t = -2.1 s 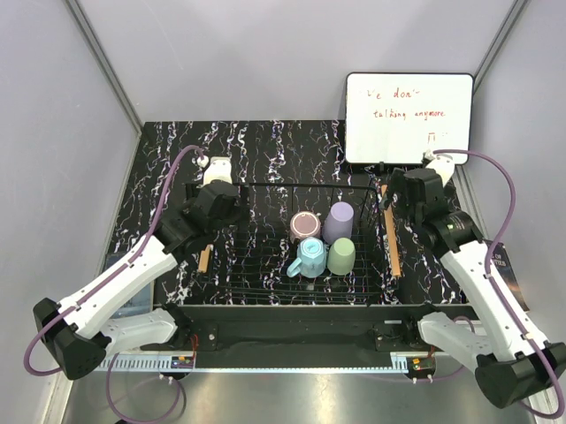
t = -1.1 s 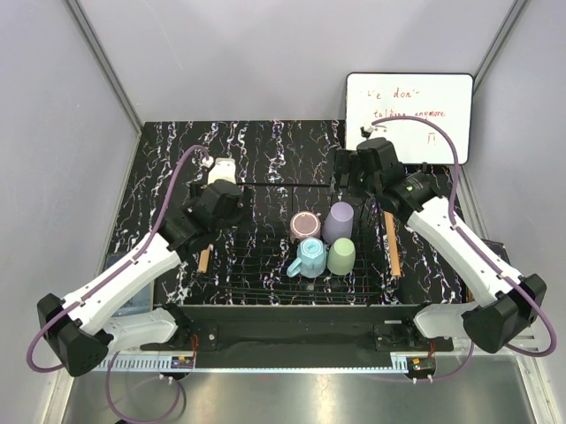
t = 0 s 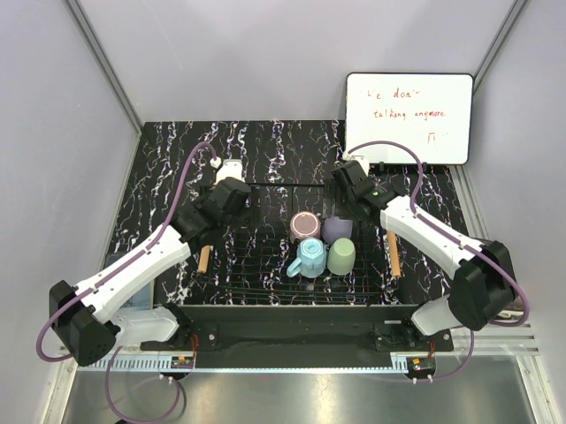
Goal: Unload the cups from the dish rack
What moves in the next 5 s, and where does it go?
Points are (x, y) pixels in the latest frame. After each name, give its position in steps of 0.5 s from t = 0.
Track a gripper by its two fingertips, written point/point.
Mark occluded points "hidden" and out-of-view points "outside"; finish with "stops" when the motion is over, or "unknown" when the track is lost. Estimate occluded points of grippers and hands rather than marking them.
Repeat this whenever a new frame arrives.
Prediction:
purple cup: (338, 223) (332, 211) (323, 180) (315, 173) (308, 172) (300, 174) (285, 175) (262, 145) (245, 120) (243, 149) (237, 158)
robot's left gripper: (222, 212)/(255, 212) (223, 212)/(255, 213) (223, 207)/(256, 207) (230, 185)/(257, 181) (262, 173)/(277, 174) (282, 173)/(289, 176) (293, 177)/(294, 178) (252, 147)/(254, 146) (256, 122)/(258, 122) (245, 140)/(247, 140) (247, 152)/(249, 152)
robot's right gripper: (327, 211)/(355, 213) (328, 210)/(350, 210) (322, 165)/(345, 167) (323, 163)/(340, 167) (323, 155)/(324, 161) (317, 162)/(317, 166) (308, 167)/(309, 172) (340, 152)/(362, 160) (361, 180)/(391, 192) (363, 181)/(393, 195) (356, 181)/(386, 194)

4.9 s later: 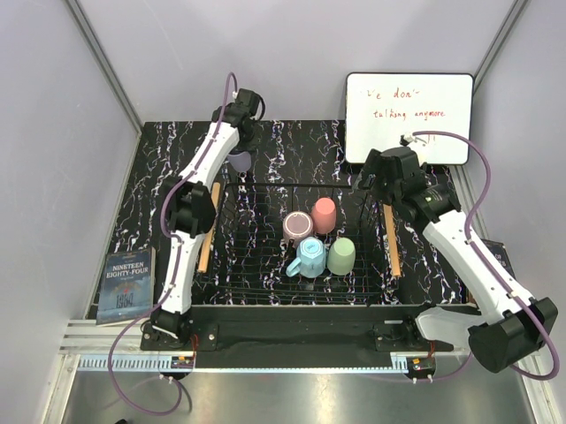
purple cup: (239, 155) (225, 164) (183, 170) (186, 174) (189, 176) (188, 173) hidden (188, 173) stops
coral cup: (324, 216) (324, 216) (324, 216) (324, 216) (324, 216) (324, 216) (324, 216) (324, 216) (323, 216) (318, 210) (310, 192)
robot's left gripper: (247, 152)/(249, 151) (234, 163)/(236, 162) (191, 163)/(192, 163) (196, 169)/(198, 168) (188, 175)/(207, 169) (189, 138)/(219, 129) (210, 166)/(244, 164) (208, 190)/(242, 186) (212, 194)/(245, 192) (215, 197)/(247, 194) (220, 194)/(252, 191)
robot's right gripper: (358, 180)/(388, 193) (354, 182)/(384, 194) (353, 182)/(383, 194) (352, 183)/(382, 195) (352, 183)/(381, 195) (347, 190)/(374, 204) (329, 190)/(358, 195) (319, 205)/(349, 205) (312, 205)/(339, 205) (316, 206)/(334, 205) (314, 179)/(333, 180)

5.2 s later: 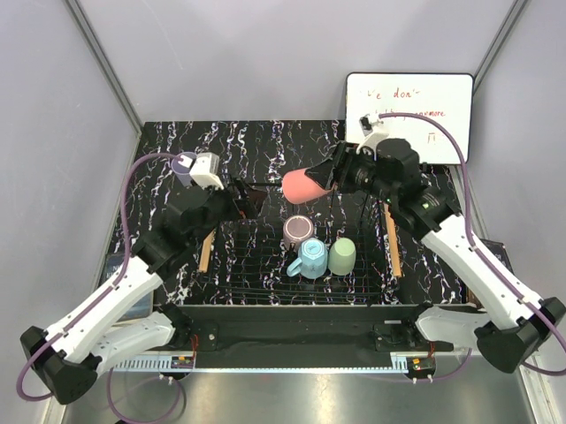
coral cup: (306, 185) (303, 183) (301, 183) (299, 183) (293, 182) (286, 179) (233, 156) (183, 154) (184, 156) (190, 158) (189, 162)
robot's left gripper: (238, 193)/(266, 192) (265, 173)/(280, 180) (275, 174)/(288, 181) (276, 176)/(288, 183) (296, 188)/(297, 189) (296, 186)/(297, 187) (228, 128)/(230, 127) (189, 157)/(191, 156) (189, 156)/(191, 156) (198, 152)/(203, 150) (191, 146)/(206, 140)
robot's right gripper: (309, 171)/(326, 171) (302, 175)/(307, 178) (308, 175)/(312, 175) (309, 168)/(315, 167) (303, 169)/(305, 169) (304, 176)/(310, 177) (327, 167)/(351, 177) (334, 187)/(361, 197) (334, 188)/(361, 198) stops

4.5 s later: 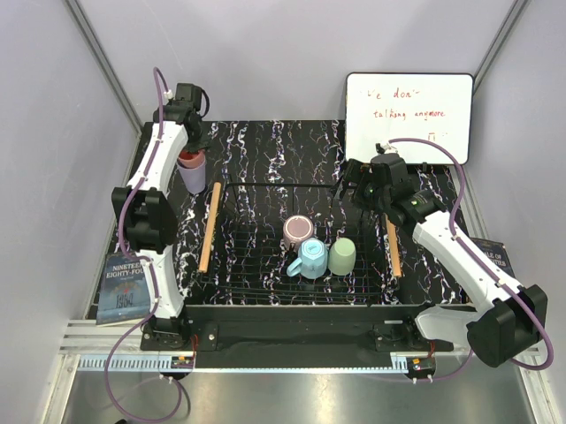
green cup: (341, 256) (341, 256) (341, 256) (341, 256) (341, 256) (333, 225) (321, 188) (311, 177) (309, 177) (306, 183) (284, 181)
robot's left gripper: (198, 152)/(204, 149) (190, 145)/(205, 139) (208, 139)/(229, 133) (233, 179)/(255, 178) (238, 188)/(260, 187) (238, 188)/(260, 188) (252, 189)/(271, 189) (270, 185)/(281, 189) (282, 184)/(291, 188) (298, 187)/(300, 189) (298, 180)/(298, 180)
robot's right gripper: (332, 191)/(359, 200) (332, 190)/(359, 200) (331, 209)/(360, 215) (335, 246)/(365, 249) (330, 250)/(359, 252) (336, 246)/(356, 248) (323, 184)/(343, 185) (324, 172)/(333, 177) (317, 171)/(318, 173) (313, 182)/(314, 185) (316, 186)/(323, 189)

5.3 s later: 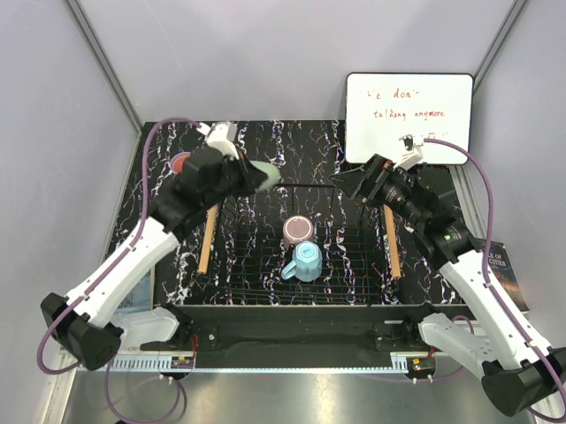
green cup: (258, 175) (186, 159) (186, 148) (183, 148) (184, 159) stops
light blue mug: (304, 262) (304, 262) (304, 262) (304, 262) (304, 262) (304, 262) (304, 262) (304, 262) (304, 262) (304, 264) (312, 252)
robot's left gripper: (265, 174)/(265, 174) (194, 157)/(195, 157) (195, 141)/(196, 141) (191, 143)/(191, 143) (195, 155)/(195, 155) (184, 161)/(203, 153) (181, 135)/(208, 122) (228, 168)/(258, 164) (231, 191)/(260, 189) (232, 194)/(261, 191) (235, 195)/(264, 192)
robot's right gripper: (330, 176)/(349, 181) (339, 193)/(364, 201) (338, 196)/(363, 204) (335, 198)/(361, 206) (335, 196)/(360, 204) (334, 197)/(360, 205) (323, 206)/(349, 211) (299, 250)/(326, 244) (296, 262)/(324, 254) (291, 259)/(317, 252) (302, 263)/(329, 256)

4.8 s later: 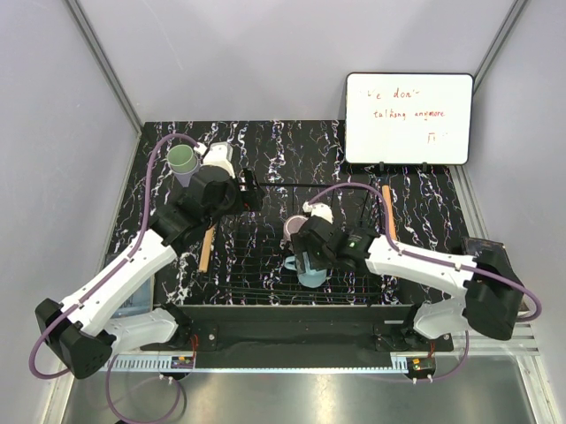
light blue mug: (309, 267) (318, 229) (328, 197) (320, 185) (316, 181) (312, 186) (311, 190) (310, 195) (304, 197) (276, 174) hidden
robot's left gripper: (234, 195)/(263, 192) (240, 194)/(268, 192) (254, 194)/(274, 193) (284, 192)/(296, 198) (292, 191)/(302, 197) (311, 196)/(316, 201) (317, 200)/(317, 201) (316, 205)/(317, 206) (310, 207)/(312, 208) (286, 184)/(289, 184) (213, 153)/(217, 152)
robot's right gripper: (298, 264)/(325, 257) (296, 231)/(324, 224) (331, 184)/(352, 190) (320, 176)/(324, 183) (320, 175)/(319, 179) (315, 180)/(312, 185) (314, 183)/(310, 188) (314, 190)/(314, 194) (312, 198)/(317, 202) (327, 189)/(338, 186) (330, 196)/(346, 194)

